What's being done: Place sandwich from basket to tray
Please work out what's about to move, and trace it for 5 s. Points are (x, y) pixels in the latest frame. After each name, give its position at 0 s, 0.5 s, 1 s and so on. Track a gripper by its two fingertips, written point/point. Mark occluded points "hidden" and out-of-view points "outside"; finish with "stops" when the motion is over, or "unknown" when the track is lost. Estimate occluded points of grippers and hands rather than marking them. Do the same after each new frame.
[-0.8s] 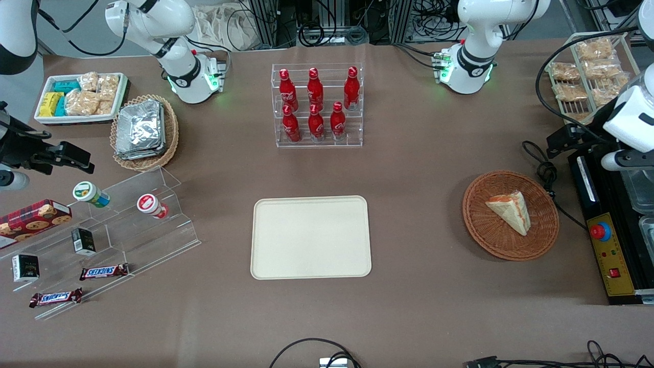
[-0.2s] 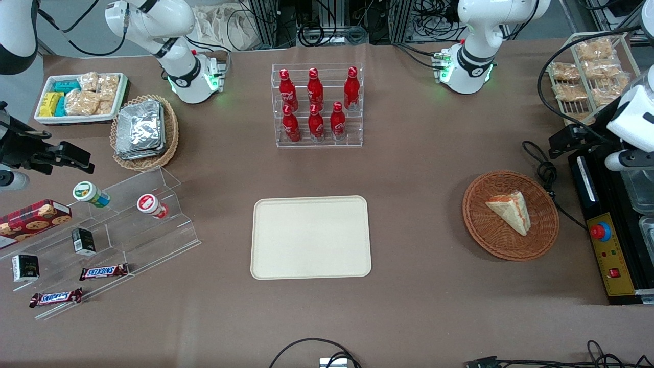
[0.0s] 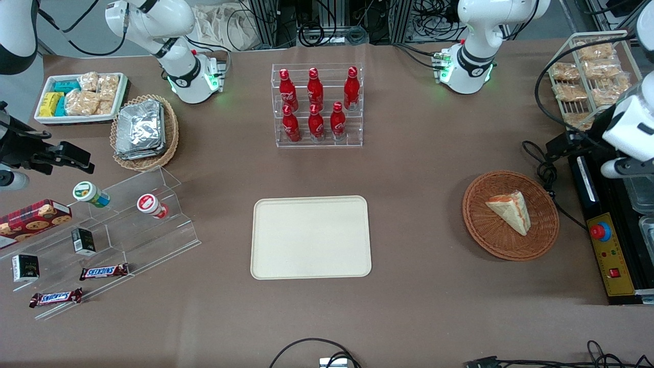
triangular sandwich: (511, 211) (511, 211) (511, 211) (511, 211) (511, 211) (511, 211) (511, 211) (511, 211) (511, 211) (511, 211) (497, 215)
gripper: (549, 160)/(591, 156) (542, 183)/(577, 174) (526, 188)/(552, 173) (521, 191)/(544, 175) (521, 200)/(540, 183) (516, 206)/(534, 188) (510, 212)/(526, 193) (508, 212)/(522, 194) (505, 208)/(510, 202) (505, 205)/(511, 201) (500, 205)/(508, 203)

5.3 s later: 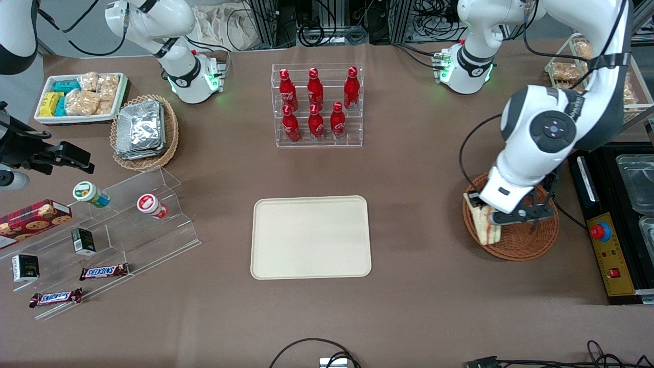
triangular sandwich: (484, 220) (437, 226) (395, 233) (359, 239) (350, 236) stops
gripper: (479, 207)/(489, 205) (430, 209)/(442, 209) (377, 213)/(388, 213) (353, 222)/(364, 222) (347, 224)/(357, 225) (345, 223)/(355, 223) (339, 221)/(361, 223) (338, 227)/(366, 228) (373, 240)/(405, 235) (444, 232)/(479, 218) (508, 207)/(546, 192)

